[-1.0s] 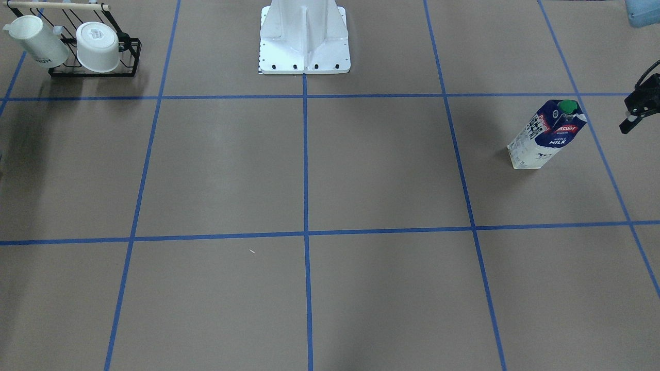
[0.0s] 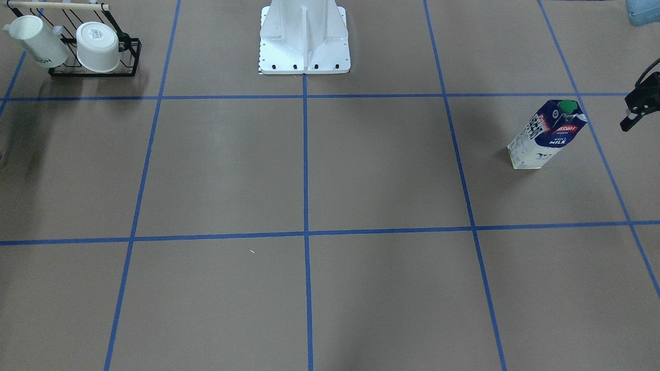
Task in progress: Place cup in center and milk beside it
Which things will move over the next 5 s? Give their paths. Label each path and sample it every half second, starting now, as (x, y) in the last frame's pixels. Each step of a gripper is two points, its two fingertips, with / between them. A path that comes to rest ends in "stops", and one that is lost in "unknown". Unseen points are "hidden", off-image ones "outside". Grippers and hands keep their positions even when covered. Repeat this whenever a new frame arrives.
white mug with dark interior: hidden hidden hidden hidden hidden (14, 160) (111, 180) (208, 201) (251, 208) (285, 212) (300, 214)
robot's left gripper: outside/(625, 129) outside/(624, 125) outside/(624, 125) outside/(624, 123) outside/(624, 123) outside/(624, 123) outside/(620, 119) outside/(620, 121) (656, 134)/(610, 125) (612, 135)/(569, 131) (604, 128)/(562, 127)
robot's right gripper: outside outside outside outside outside outside (2, 165)/outside (179, 193)/(177, 193) (270, 202)/(269, 201) (285, 208)/(282, 207) (300, 215)/(268, 207)

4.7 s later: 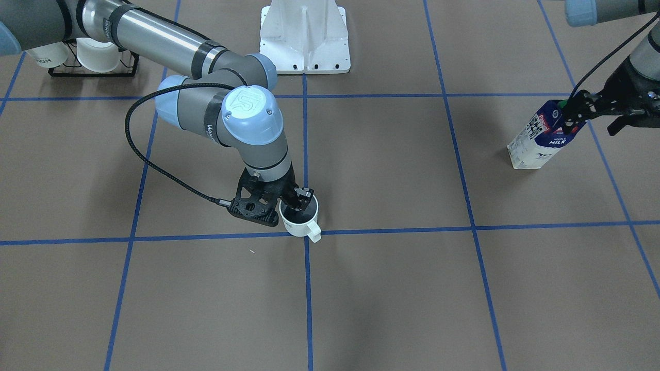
blue and white milk carton: (546, 135) (546, 135) (546, 135) (538, 139) (482, 165) (415, 192) (369, 193) (330, 195) stops
robot's left gripper: (609, 134)/(566, 132) (598, 124)/(557, 123) (582, 122)/(546, 120) (559, 123)/(540, 123) (522, 138)/(501, 138) (427, 179)/(406, 179) (355, 186)/(334, 185) (365, 187)/(322, 185) (475, 167)/(427, 161) (627, 162)/(577, 151) outside
robot's right gripper: (293, 212)/(275, 207) (303, 215)/(266, 206) (286, 220)/(246, 210) (182, 199)/(146, 188) (134, 185)/(100, 176) (62, 160)/(30, 155) (36, 155)/(3, 152) (33, 157)/outside outside outside outside

